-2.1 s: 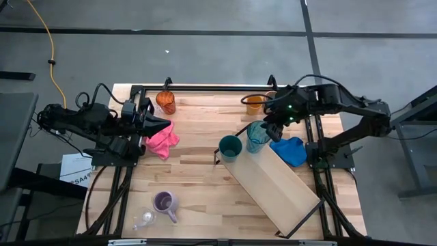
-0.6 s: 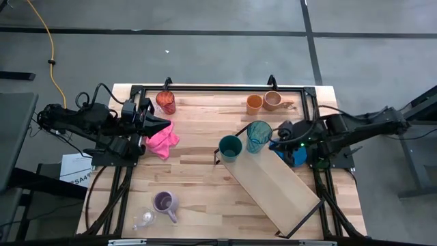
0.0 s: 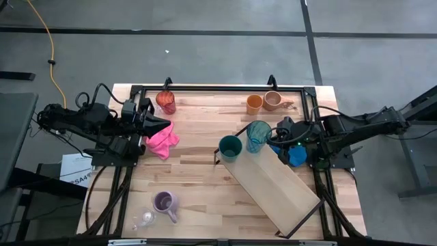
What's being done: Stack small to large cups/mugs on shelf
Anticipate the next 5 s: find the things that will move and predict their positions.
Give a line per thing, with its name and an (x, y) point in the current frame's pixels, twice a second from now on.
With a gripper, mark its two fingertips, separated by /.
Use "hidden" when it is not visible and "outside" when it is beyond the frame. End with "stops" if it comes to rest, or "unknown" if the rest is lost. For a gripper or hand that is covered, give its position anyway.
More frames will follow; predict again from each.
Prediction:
robot's left gripper: (171, 123)/(171, 123) (171, 123)/(171, 123) (171, 123)/(171, 123) (171, 123)/(171, 123) (170, 124)/(170, 124) (170, 125)/(170, 125) (171, 125)/(171, 125) (171, 125)/(171, 125) (172, 124)/(171, 126) (175, 117)/(173, 126) (175, 100)/(181, 104)
robot's right gripper: (266, 143)/(266, 143) (265, 143)/(265, 143) (266, 146)/(266, 146) (277, 135)/(277, 135) (279, 117)/(279, 117) stops

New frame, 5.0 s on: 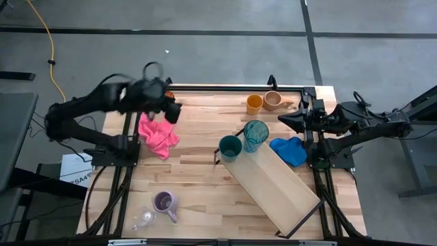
translucent red tumbler: (166, 103) (166, 103) (166, 103) (166, 104) (166, 105) (167, 99) (171, 97) (188, 108) (197, 115) (196, 119) (207, 138)
robot's left gripper: (175, 100)/(181, 104) (169, 96)/(176, 100) (171, 100)/(177, 103) (167, 106)/(173, 110) (166, 109)/(172, 112) (171, 109)/(172, 109) (178, 92)/(178, 92) (189, 95)/(189, 95) (191, 133)/(191, 133) (187, 131)/(187, 131) (191, 140)/(191, 140)

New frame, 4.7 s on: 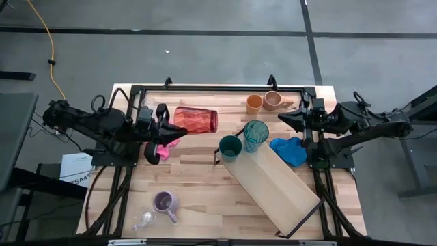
translucent red tumbler: (195, 120) (215, 151) (236, 171) (244, 173) (244, 170) (247, 175) (248, 175) (246, 173) (244, 172) (246, 169) (250, 167)
robot's left gripper: (187, 132)/(187, 132) (199, 155)/(199, 155) (234, 186)/(234, 186) (238, 178)/(238, 178) (237, 180)/(237, 180) (240, 183)/(240, 184) (241, 184)/(241, 185) (242, 179)/(242, 181) (243, 174)/(243, 180) (250, 172)/(250, 177) (248, 175)/(247, 181)

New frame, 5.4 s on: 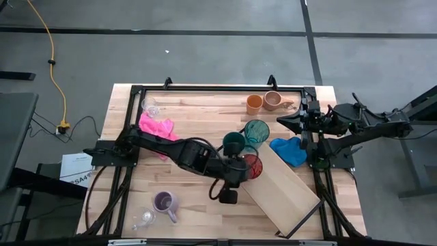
robot's left gripper: (246, 174)/(246, 180) (227, 162)/(227, 164) (200, 153)/(200, 153) (178, 142)/(178, 142) (180, 141)/(180, 141) (184, 142)/(184, 142) (184, 143)/(184, 143) (181, 144)/(181, 144) (179, 144)/(179, 144) (182, 137)/(182, 137) (183, 135)/(183, 136)
robot's right gripper: (277, 120)/(277, 120) (278, 129)/(278, 129) (273, 155)/(273, 155) (268, 172)/(268, 172) (261, 172)/(261, 172) (263, 179)/(263, 179) (259, 175)/(259, 175) (271, 181)/(271, 181) (274, 126)/(274, 126) (272, 119)/(272, 119) (277, 118)/(277, 118)

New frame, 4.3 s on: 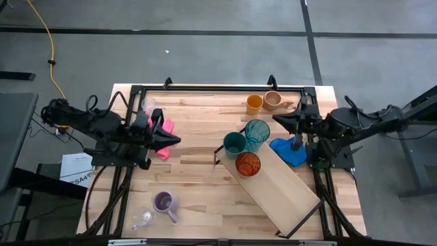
lavender mug: (166, 204) (166, 204) (166, 204) (166, 204) (166, 205) (165, 205) (171, 187) (184, 143) (202, 116) (215, 116) (220, 119)
robot's left gripper: (181, 139)/(181, 139) (182, 136)/(182, 137) (189, 156)/(188, 164) (165, 191)/(163, 202) (163, 188)/(162, 199) (164, 189)/(163, 195) (169, 190)/(169, 191) (176, 136)/(176, 137) (192, 97)/(193, 98) (210, 107)/(211, 108) (215, 113)/(216, 113)

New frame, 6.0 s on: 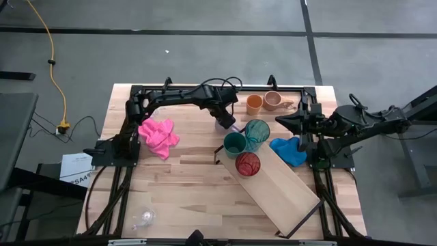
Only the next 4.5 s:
robot's left gripper: (220, 114)/(222, 115) (222, 113)/(224, 115) (219, 111)/(226, 118) (215, 98)/(223, 107) (208, 70)/(216, 80) (189, 101)/(190, 117) (164, 123)/(164, 123) (157, 125)/(157, 125) (161, 120)/(161, 120) (161, 121)/(161, 121)
robot's right gripper: (276, 119)/(276, 119) (276, 119)/(276, 119) (276, 119)/(276, 119) (276, 119)/(276, 119) (277, 118)/(277, 118) (277, 118)/(277, 118) (277, 118)/(277, 118) (277, 118)/(277, 118) (279, 103)/(279, 101) (260, 86)/(266, 81)

